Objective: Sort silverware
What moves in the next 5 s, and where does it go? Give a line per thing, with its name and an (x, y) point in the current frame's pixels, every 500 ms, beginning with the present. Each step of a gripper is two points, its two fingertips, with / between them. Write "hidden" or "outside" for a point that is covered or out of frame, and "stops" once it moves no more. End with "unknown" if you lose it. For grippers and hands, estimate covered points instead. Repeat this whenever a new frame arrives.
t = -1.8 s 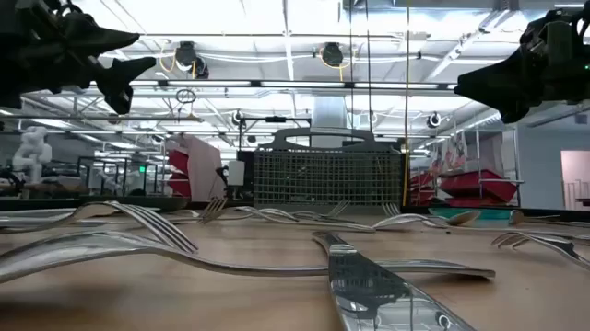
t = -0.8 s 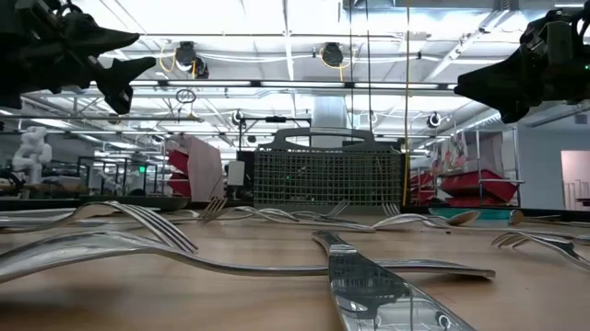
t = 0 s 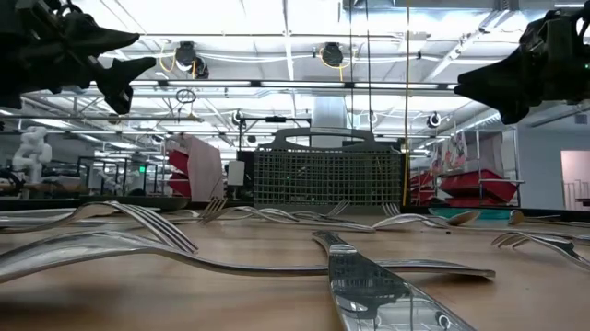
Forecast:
robot's left gripper: (154, 63)/(139, 41) (161, 68)/(151, 48) (163, 72)/(157, 53) (159, 56)/(155, 37) outside (151, 3)/outside (111, 77)/(119, 69) (87, 125)/(97, 120) (98, 163)/(107, 152) (66, 179)/(73, 174) (61, 184)/(65, 184)
robot's right gripper: (458, 79)/(455, 89) (457, 75)/(454, 91) (456, 77)/(454, 93) (456, 72)/(454, 89) outside outside (475, 18)/(469, 35) (468, 85)/(467, 97) (459, 90)/(461, 103) (460, 103)/(465, 116) (456, 110)/(462, 121)

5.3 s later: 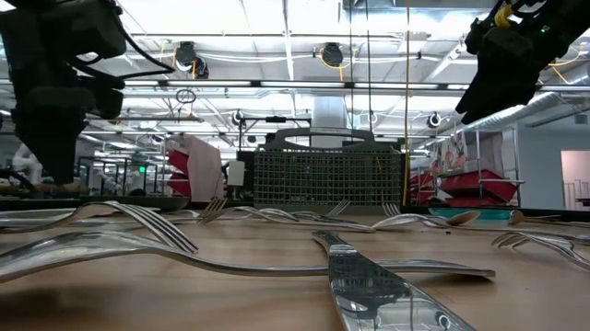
silver table knife: (44, 213) (44, 213) (44, 213) (53, 207) (63, 200) (72, 193) (219, 78) (257, 68) (267, 97) (273, 131) (272, 146)
robot's left gripper: (64, 185)/(67, 183) (61, 194)/(72, 198) (64, 203)/(74, 209) (53, 223)/(61, 230) (69, 222)/(70, 223) (112, 190)/(114, 190) (233, 67)/(236, 66) (261, 76)/(263, 75) (270, 100)/(272, 99) (276, 134)/(278, 134) (271, 146)/(282, 143)
robot's right gripper: (456, 111)/(462, 122) (459, 111)/(467, 126) (463, 119)/(469, 133) (463, 120)/(468, 134) (451, 110)/(457, 125) (451, 111)/(457, 124) (437, 105)/(446, 112) stops

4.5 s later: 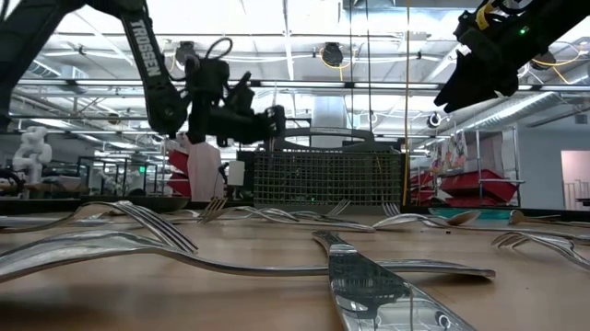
silver table knife: (273, 131) (272, 146) (271, 160) (270, 165) stops
silver fork: (466, 227) (466, 227) (466, 227) (466, 227) (466, 227) (466, 227) (466, 227) (466, 227) (468, 223) (470, 215) (396, 112)
robot's left gripper: (276, 134)/(278, 134) (271, 146)/(282, 143) (267, 120)/(281, 118) (179, 96)/(194, 89) (147, 130)/(132, 130) (145, 154)/(157, 141) (130, 119)/(143, 94) (122, 116)/(131, 94) (122, 117)/(131, 96) (123, 120)/(132, 103) (140, 116)/(150, 102)
robot's right gripper: (434, 103)/(444, 110) (434, 104)/(444, 110) (434, 103)/(444, 110) (434, 103)/(444, 110) (434, 103)/(444, 109) (427, 99)/(435, 109) (387, 157)/(387, 165) (434, 200)/(428, 200) (442, 254)/(442, 248) (426, 210)/(426, 210) (355, 87)/(355, 87)

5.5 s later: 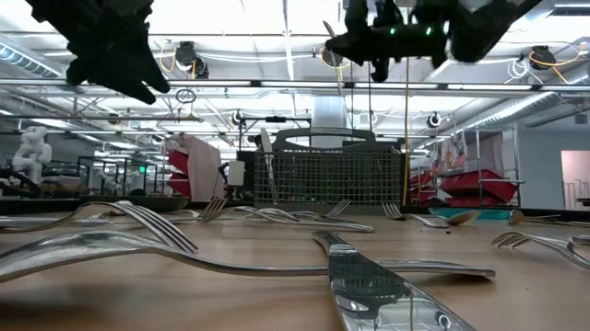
silver fork: (337, 72) (313, 90) (307, 106) (308, 118) (309, 127) (310, 136) (312, 164) (310, 168) (317, 165) (312, 173) (312, 173)
robot's left gripper: (157, 103)/(170, 92) (160, 97)/(174, 88) (162, 92)/(177, 83) (161, 92)/(176, 84) (160, 92)/(175, 85) (160, 92)/(175, 84) (160, 92)/(175, 85) (160, 92)/(175, 85) (160, 92)/(175, 84) (163, 87)/(179, 79) (170, 82)/(186, 72)
robot's right gripper: (329, 44)/(329, 44) (305, 71)/(305, 71) (318, 81)/(318, 81) (309, 96)/(309, 96) (310, 96)/(310, 96) (312, 100)/(313, 101) (312, 102)/(317, 107) (312, 101)/(317, 107) (300, 81)/(307, 86) (345, 92)/(353, 94) (404, 141)/(411, 142)

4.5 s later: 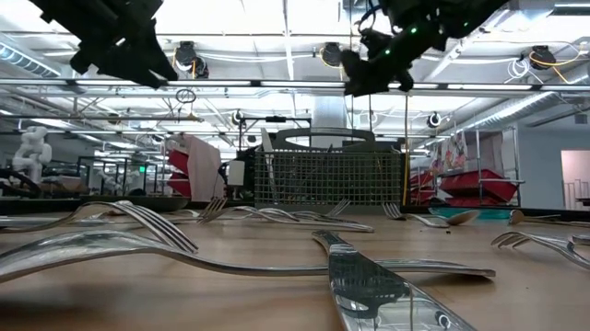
silver fork: (413, 217) (413, 217) (413, 217) (409, 217) (399, 217) (388, 191) (377, 158) (366, 125) (351, 71) (350, 82) (349, 109)
robot's left gripper: (163, 87)/(179, 79) (170, 82)/(186, 72) (174, 79)/(190, 66) stops
robot's right gripper: (345, 92)/(353, 94) (404, 141)/(411, 142) (401, 178)/(411, 181) (389, 210)/(399, 213) (380, 195)/(391, 200) (377, 205)/(388, 209) (389, 227)/(390, 227) (350, 115)/(350, 115) (348, 53)/(348, 53) (343, 92)/(343, 92) (350, 102)/(350, 102)

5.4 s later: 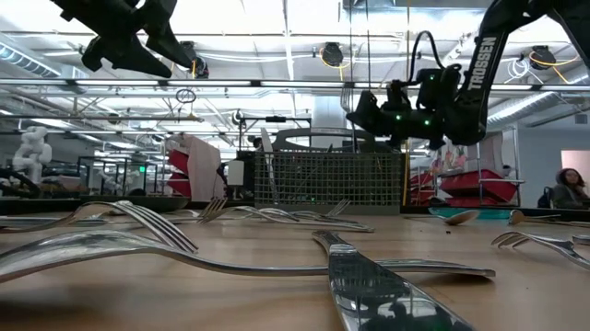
silver fork: (351, 124) (343, 164) (328, 176) stops
robot's right gripper: (348, 118)/(348, 118) (345, 118)/(347, 121) (344, 62)/(346, 71) (436, 93)/(439, 101) (521, 149)/(520, 154) (543, 193)/(538, 192) (499, 193)/(498, 190) (509, 194)/(510, 191) (500, 196)/(516, 193) (498, 195)/(515, 193) (505, 213)/(524, 210)

